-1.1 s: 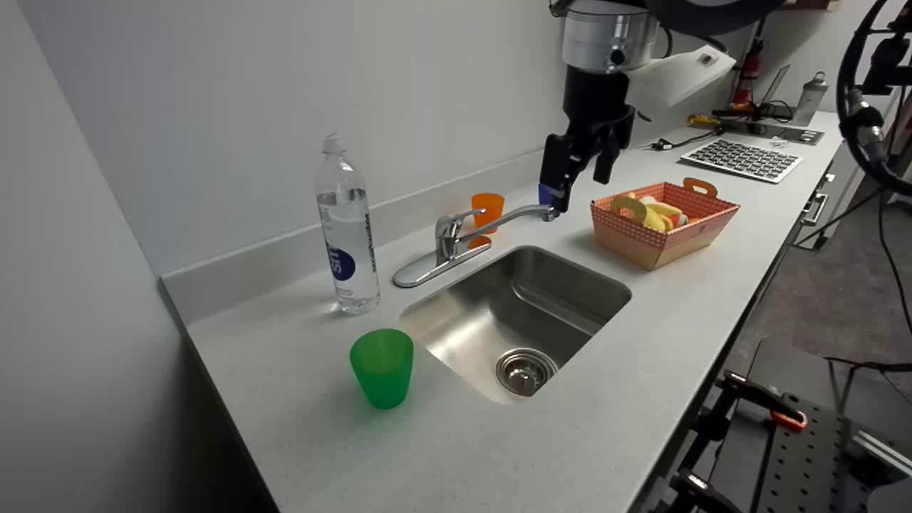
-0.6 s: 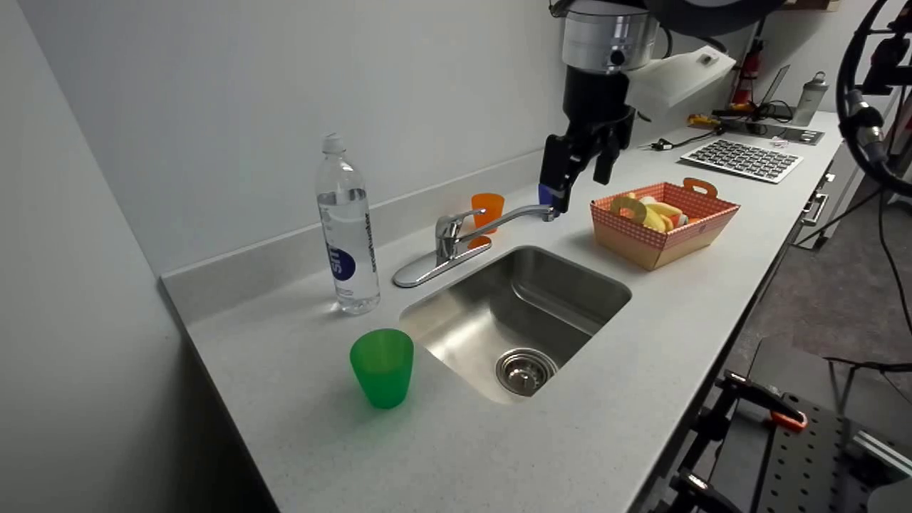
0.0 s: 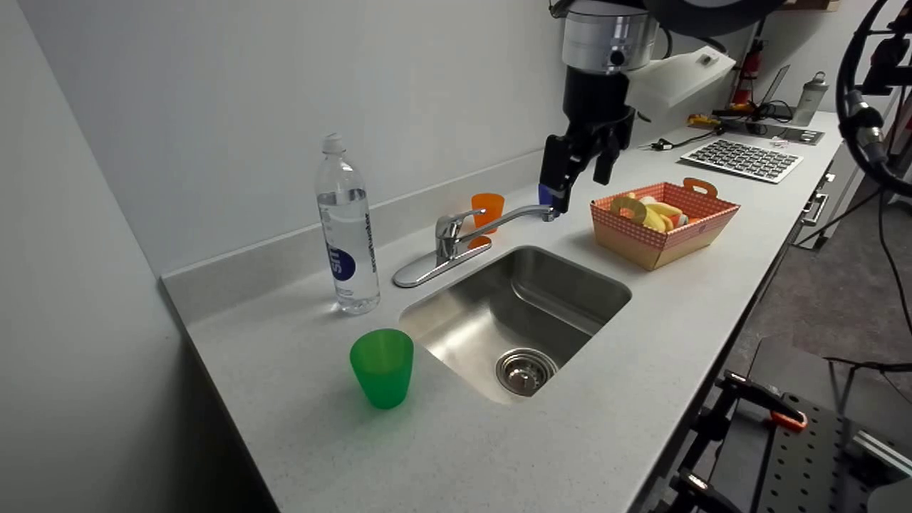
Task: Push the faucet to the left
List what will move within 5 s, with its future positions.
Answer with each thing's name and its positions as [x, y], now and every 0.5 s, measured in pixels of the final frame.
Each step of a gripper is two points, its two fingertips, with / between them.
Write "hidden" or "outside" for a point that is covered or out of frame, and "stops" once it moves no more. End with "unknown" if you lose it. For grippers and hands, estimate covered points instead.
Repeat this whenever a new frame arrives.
chrome faucet spout: [502, 224] [502, 224] [502, 224] [502, 224] [502, 224] [502, 224] [502, 224] [502, 224] [495, 229] [488, 234] [479, 238]
black robot gripper: [560, 211]/[601, 182] [556, 203]/[597, 177] [552, 194]/[594, 172] [548, 187]/[590, 167] [544, 193]/[584, 175] [540, 198]/[578, 183] [537, 204]/[561, 190] [535, 209]/[545, 196] [529, 219]/[538, 205] [522, 230]/[531, 214] [512, 237]/[520, 219]

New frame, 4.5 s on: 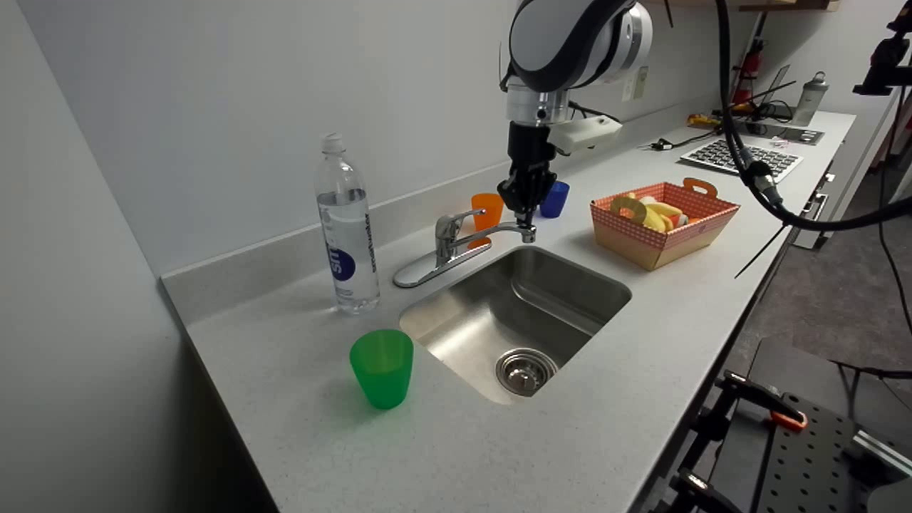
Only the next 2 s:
chrome faucet spout: [489, 234] [480, 238] [471, 242] [463, 245] [457, 247]
black robot gripper: [523, 229]/[532, 214] [512, 236]/[521, 219] [502, 243]/[510, 224] [489, 241]/[496, 223] [479, 239]/[486, 221]

